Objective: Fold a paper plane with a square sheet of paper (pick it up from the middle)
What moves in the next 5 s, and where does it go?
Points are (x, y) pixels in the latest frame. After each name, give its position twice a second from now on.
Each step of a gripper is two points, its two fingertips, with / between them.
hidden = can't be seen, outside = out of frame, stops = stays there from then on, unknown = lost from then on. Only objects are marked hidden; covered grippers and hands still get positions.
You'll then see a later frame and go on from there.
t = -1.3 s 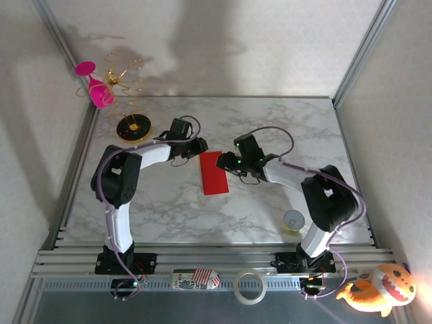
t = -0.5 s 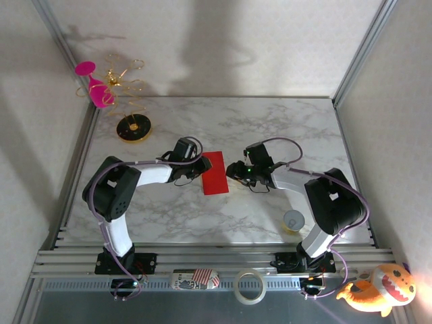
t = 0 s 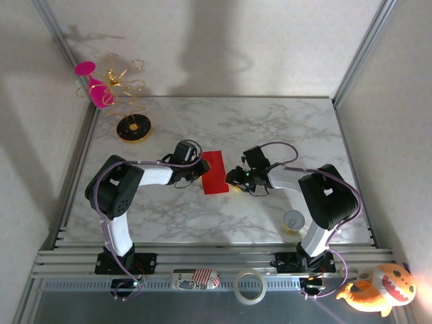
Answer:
robot's right gripper: (227, 182)/(233, 186) (224, 184)/(230, 187) (223, 183)/(226, 186) (227, 186)/(227, 187) (228, 185)/(228, 186) (218, 183)/(219, 183) (214, 176)/(214, 176) stops

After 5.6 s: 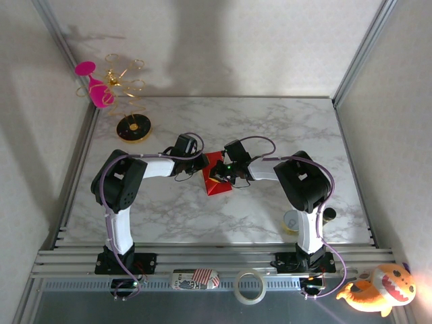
robot's left gripper: (205, 164)/(207, 163) (203, 163)/(206, 162) (189, 145)/(193, 142) (198, 166)/(201, 164) (206, 172)/(206, 172) (206, 175)/(206, 175) (205, 175)/(205, 175) (205, 175)/(205, 175) (206, 174)/(206, 174) (212, 173)/(214, 172) (213, 186)/(215, 185)
robot's right gripper: (210, 178)/(210, 178) (210, 178)/(210, 178) (205, 175)/(210, 178) (205, 175)/(210, 178) (210, 177)/(210, 178) (210, 177)/(210, 178) (210, 176)/(210, 176) (215, 173)/(216, 173) (220, 175)/(220, 175) stops

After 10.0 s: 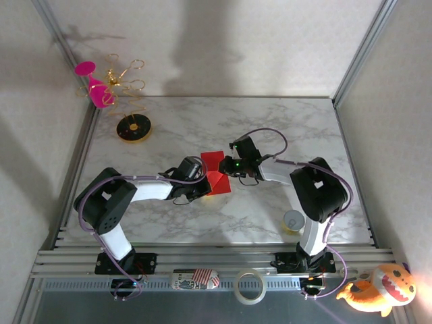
robot's left gripper: (209, 190)/(209, 190) (211, 183)/(213, 182) (211, 180)/(212, 179) (210, 181)/(210, 181) (209, 182)/(209, 182) (209, 182)/(209, 182) (208, 182)/(208, 182) (208, 182)/(208, 182) (209, 181)/(210, 181) (215, 181)/(215, 181) (213, 187)/(213, 186)
robot's right gripper: (220, 169)/(222, 170) (215, 172)/(217, 172) (214, 172)/(216, 173) (214, 172)/(216, 172) (215, 171)/(217, 172) (213, 178)/(214, 178) (226, 169)/(227, 169) (218, 169)/(219, 169) (218, 174)/(218, 174) stops

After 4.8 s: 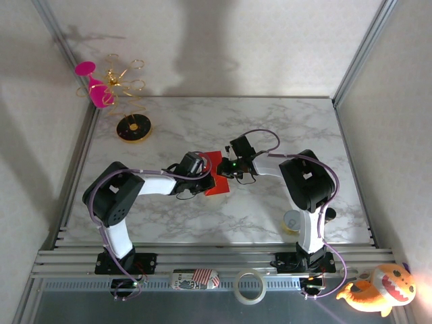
red sheet of paper: (213, 173) (213, 173) (213, 173) (213, 173) (213, 173) (213, 171) (213, 171) (212, 170) (210, 145) (206, 142) (206, 143)
robot's left gripper: (214, 185)/(214, 185) (206, 195)/(206, 195) (206, 173)/(208, 173) (207, 171)/(208, 171) (201, 174)/(202, 174) (202, 174)/(202, 174) (202, 174)/(202, 174) (199, 175)/(200, 174) (180, 159)/(190, 150) (201, 159)/(209, 151) (204, 153)/(208, 149)
robot's right gripper: (218, 174)/(218, 174) (218, 174)/(218, 174) (216, 171)/(218, 171) (221, 168)/(228, 172) (219, 170)/(226, 174) (218, 173)/(223, 177) (214, 171)/(218, 174) (213, 171)/(214, 172) (213, 150)/(214, 151) (212, 144)/(212, 144) (211, 145)/(211, 146)

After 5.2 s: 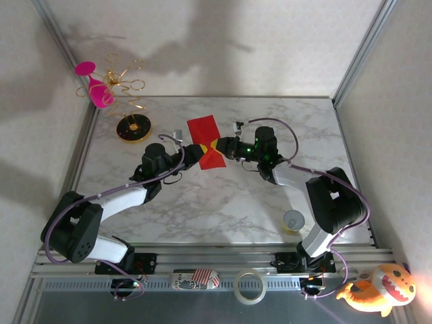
red sheet of paper: (207, 143) (202, 144) (189, 134) (196, 161) (196, 163) (196, 163) (199, 165) (211, 171) stops
robot's left gripper: (204, 150)/(206, 148) (200, 150)/(200, 150) (184, 146)/(184, 146) (195, 167)/(199, 168) (184, 158)/(200, 153) (156, 163)/(172, 149) (159, 163)/(174, 149) (170, 168)/(185, 155) (182, 176)/(197, 164) (194, 184)/(200, 179) (198, 190)/(201, 188)
robot's right gripper: (212, 145)/(212, 146) (228, 139)/(235, 144) (249, 133)/(266, 140) (261, 136)/(278, 144) (244, 144)/(258, 149) (188, 168)/(197, 168) (194, 177)/(203, 175) (207, 176)/(215, 173) (209, 174)/(217, 175) stops

